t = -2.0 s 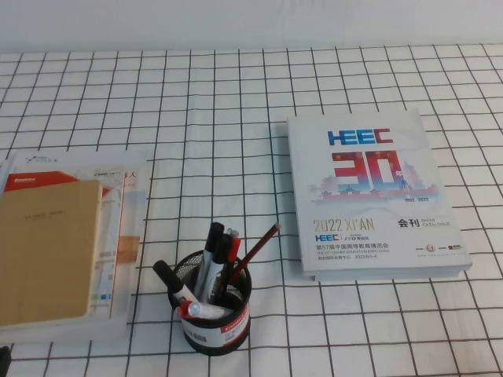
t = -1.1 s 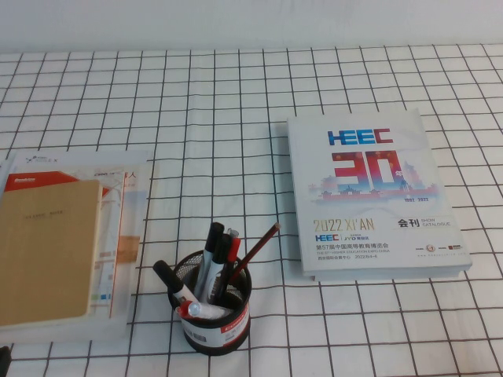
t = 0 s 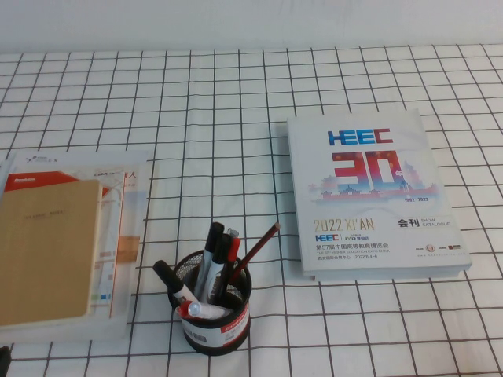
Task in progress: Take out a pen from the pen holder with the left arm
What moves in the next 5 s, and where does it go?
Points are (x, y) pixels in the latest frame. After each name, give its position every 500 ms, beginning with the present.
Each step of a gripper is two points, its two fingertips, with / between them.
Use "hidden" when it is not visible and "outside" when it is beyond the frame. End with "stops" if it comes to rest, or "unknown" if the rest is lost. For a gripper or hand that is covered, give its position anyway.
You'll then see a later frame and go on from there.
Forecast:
black robot gripper: outside outside outside outside outside (0, 269)/(42, 260) (12, 265)/(58, 262) (26, 261)/(76, 264) (59, 255)/(110, 259) (130, 244)/(171, 249) (144, 236)/(184, 235)

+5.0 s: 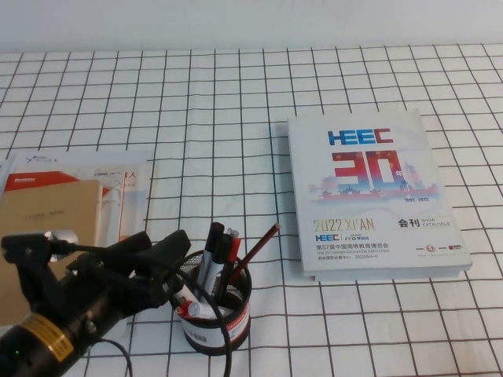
white marker with black cap: (186, 298) (187, 297) (186, 296) (179, 292) (172, 288) (148, 251) (90, 200) (104, 215) (125, 194) (154, 203) (168, 209)
black mesh pen holder: (211, 304) (211, 305) (209, 306) (207, 308) (204, 310) (201, 312) stops
black robot gripper: (144, 236)/(184, 235) (151, 236)/(187, 234) (157, 234)/(188, 232) (159, 224)/(184, 224) (162, 215)/(181, 216) (145, 165)/(161, 167) (91, 99)/(108, 100) (118, 127)/(134, 128) (135, 134)/(152, 137) (157, 156)/(174, 159) (162, 164)/(187, 166)

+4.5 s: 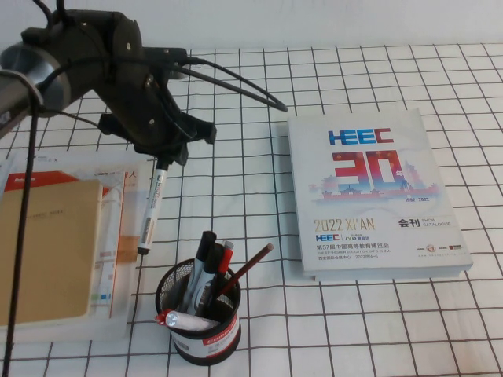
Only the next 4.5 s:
white marker with black cap: (154, 203) (168, 209) (182, 214) stops
black robot gripper: (157, 156)/(174, 159) (162, 164)/(187, 166) (167, 172)/(200, 174) (119, 144)/(154, 145) (41, 168)/(74, 168) (0, 226)/(25, 225) outside outside outside outside

